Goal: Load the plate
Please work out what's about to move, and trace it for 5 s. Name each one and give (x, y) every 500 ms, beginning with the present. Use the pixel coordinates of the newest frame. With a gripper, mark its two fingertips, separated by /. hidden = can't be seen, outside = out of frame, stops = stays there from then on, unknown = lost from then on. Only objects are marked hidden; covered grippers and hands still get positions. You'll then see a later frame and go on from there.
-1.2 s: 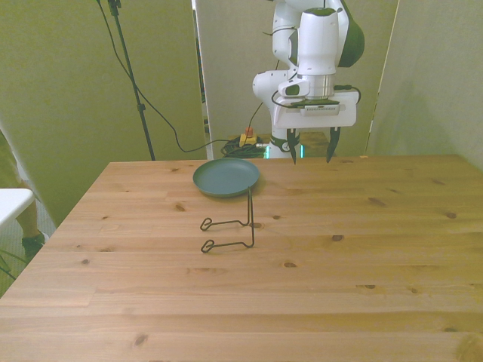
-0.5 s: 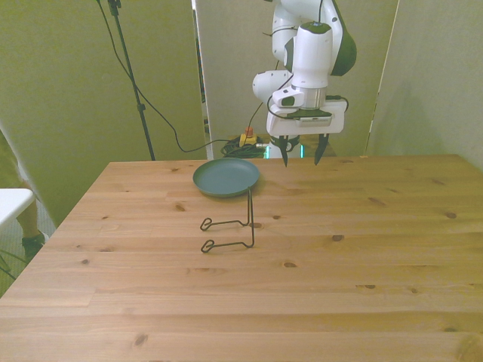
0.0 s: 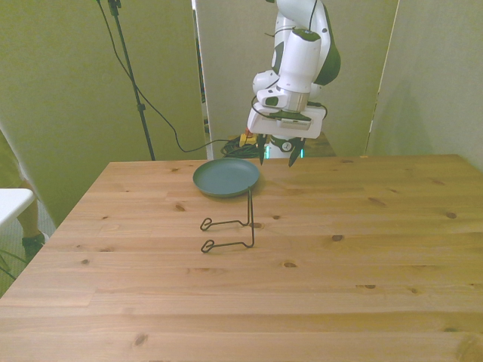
teal plate: (226, 177) (226, 177) (226, 177) (227, 178) (227, 178) (229, 171) (231, 158) (238, 137) (254, 141) (246, 140) (243, 148)
robot gripper: (261, 165)/(290, 167) (252, 171)/(279, 173) (246, 177)/(269, 179) (250, 177)/(265, 177) (254, 177)/(261, 176) (256, 165)/(260, 164) (258, 144)/(261, 146) (264, 114)/(269, 114) (277, 113)/(281, 112) (265, 108)/(268, 105) (260, 114)/(263, 110)

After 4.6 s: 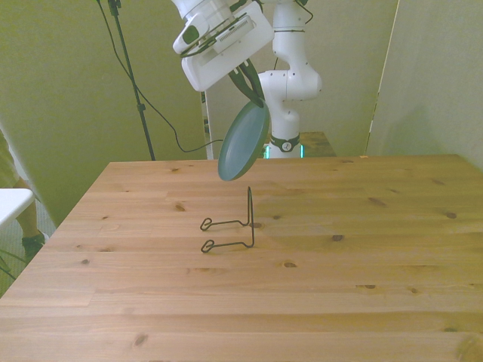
teal plate: (244, 140) (242, 150) (241, 161) (239, 172) (230, 175) (224, 178) (231, 182) (234, 190) (231, 196) (233, 197) (235, 201)
robot gripper: (261, 107)/(264, 103) (259, 116)/(262, 112) (257, 125)/(260, 120) (255, 134)/(258, 129) (241, 137)/(245, 134) (231, 141)/(235, 138) (237, 144)/(240, 140) (240, 150)/(243, 147) (237, 156)/(241, 152) (239, 160)/(243, 153) (240, 167)/(250, 148)

